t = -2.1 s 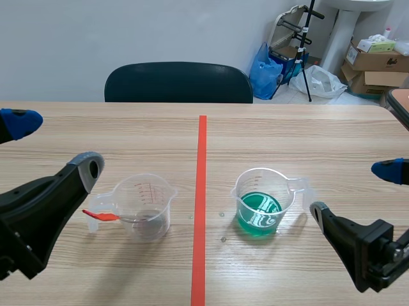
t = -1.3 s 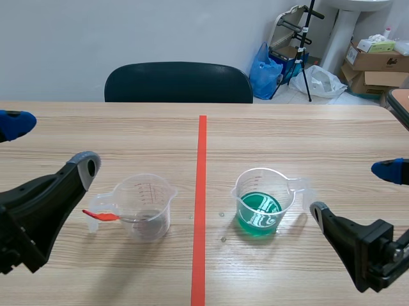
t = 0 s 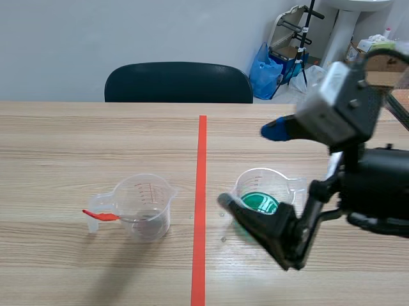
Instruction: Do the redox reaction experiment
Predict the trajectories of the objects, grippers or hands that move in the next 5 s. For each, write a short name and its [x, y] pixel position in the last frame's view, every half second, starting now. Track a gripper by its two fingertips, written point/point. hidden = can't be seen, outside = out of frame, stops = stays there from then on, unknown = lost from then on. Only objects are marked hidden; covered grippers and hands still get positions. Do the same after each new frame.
metal plate with red handle: [129, 221] [129, 221] [129, 221] [129, 221] [134, 206] [142, 182] [109, 142] [106, 108] [106, 101] stops
robot's right gripper: [231, 192]/[270, 132] [145, 239]/[178, 169] [95, 218]/[135, 150] [93, 218]/[133, 150] [108, 184]/[116, 172] [130, 157]/[131, 156] [88, 97]/[89, 96] [81, 32]/[83, 31] stops

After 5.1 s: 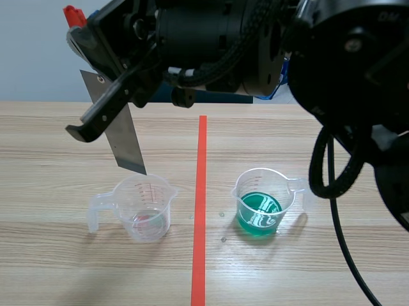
metal plate with red handle: [109, 99] [107, 98] [106, 97] [106, 98] [106, 98] [107, 96] [195, 106] [265, 112] [290, 117] [293, 119] [295, 119]
robot's right gripper: [82, 34]/[83, 33] [82, 34]/[83, 33] [79, 29]/[81, 28] [79, 29]/[81, 28] [79, 29]/[81, 28] [82, 28]/[83, 27] [188, 49]/[189, 48] [284, 50]/[284, 49] [310, 57]/[311, 56] stops

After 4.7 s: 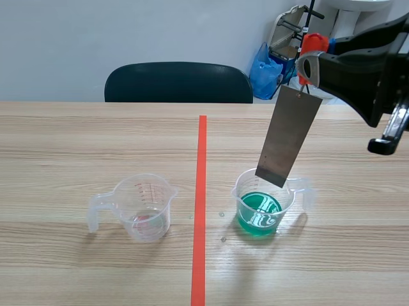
robot's left gripper: outside outside outside outside outside outside outside outside outside outside [129, 174]/[129, 174]

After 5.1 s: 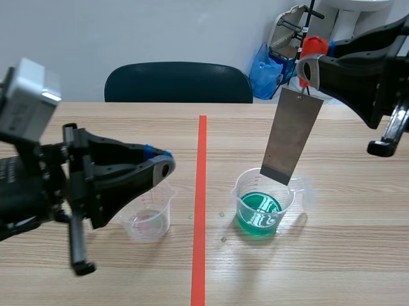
robot's left gripper: [156, 158]/[156, 158] [206, 150]/[206, 150] [244, 140]/[244, 140] [215, 144]/[215, 144] [1, 203]/[1, 203] outside outside stops

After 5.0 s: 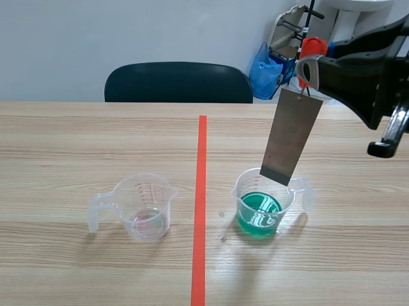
metal plate with red handle: [296, 120] [296, 120] [296, 120] [296, 120] [290, 124] [278, 154] [268, 176] [263, 180] stops
robot's right gripper: [308, 61]/[309, 60] [308, 61]/[309, 60] [308, 61]/[309, 60] [308, 61]/[309, 60] [302, 69]/[302, 68] [287, 106]/[288, 105] [271, 136]/[272, 135] [265, 143]/[265, 142] stops

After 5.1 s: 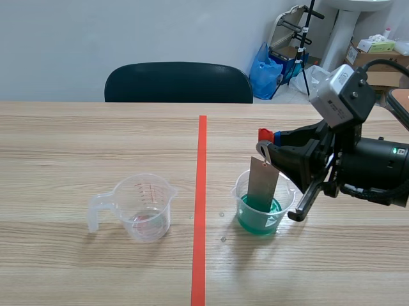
metal plate with red handle: [263, 180] [263, 180] [263, 180] [263, 180] [263, 180] [263, 180] [263, 180] [268, 168] [276, 148] [281, 125] [282, 108]
robot's right gripper: [265, 143]/[265, 142] [265, 143]/[265, 142] [265, 143]/[265, 142] [265, 143]/[265, 142] [265, 143]/[265, 142] [265, 143]/[265, 142] [265, 143]/[265, 142] [265, 143]/[265, 142] [280, 113]/[281, 113] [286, 78]/[287, 78] [289, 38]/[290, 37]

